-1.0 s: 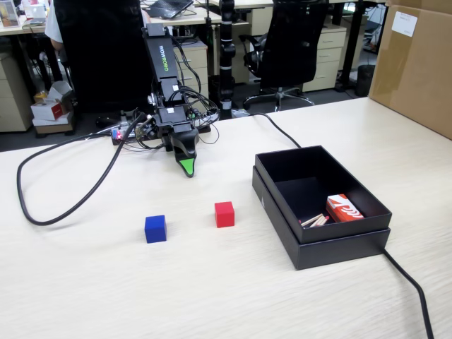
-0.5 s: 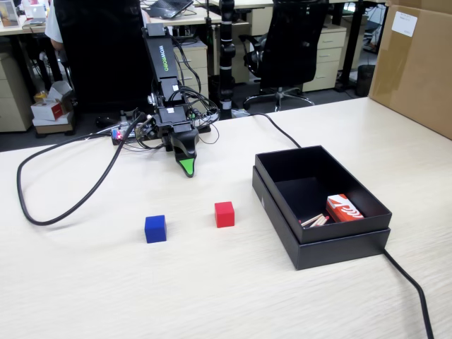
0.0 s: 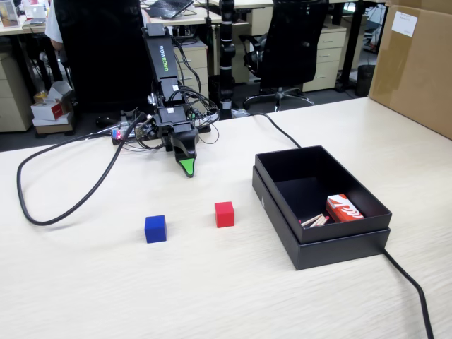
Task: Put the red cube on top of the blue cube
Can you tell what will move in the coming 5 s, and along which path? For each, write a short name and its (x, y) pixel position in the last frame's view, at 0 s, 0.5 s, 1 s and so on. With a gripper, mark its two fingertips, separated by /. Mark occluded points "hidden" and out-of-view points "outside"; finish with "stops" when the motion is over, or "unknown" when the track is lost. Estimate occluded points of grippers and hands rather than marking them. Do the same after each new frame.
black robot gripper: (193, 157)/(191, 176) (193, 157)/(191, 176) (193, 158)/(191, 176) (193, 158)/(191, 175) (195, 160)/(192, 174) (202, 164)/(199, 171) (208, 168)/(205, 167) (219, 194)/(216, 184) (227, 221)/(224, 206) (226, 232)/(223, 214) (223, 234)/(221, 219)

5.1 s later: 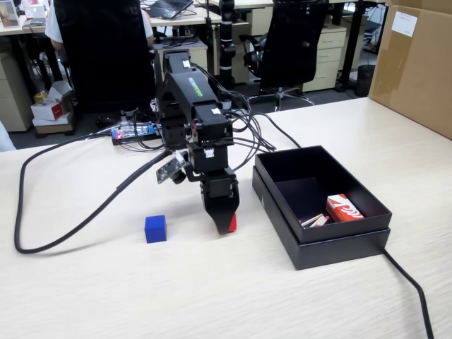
red cube: (226, 220) (198, 178) (160, 176) (150, 195) (153, 203) (155, 210) (155, 213) stops
black robot gripper: (222, 234)/(221, 220) (193, 193)/(193, 180) (152, 190)/(155, 178) (140, 209)/(145, 196) (143, 217)/(147, 204) (145, 223)/(150, 210) (141, 221)/(150, 210) (171, 186)/(172, 187) (192, 165)/(189, 176) (195, 162)/(191, 179) (194, 158)/(191, 177)

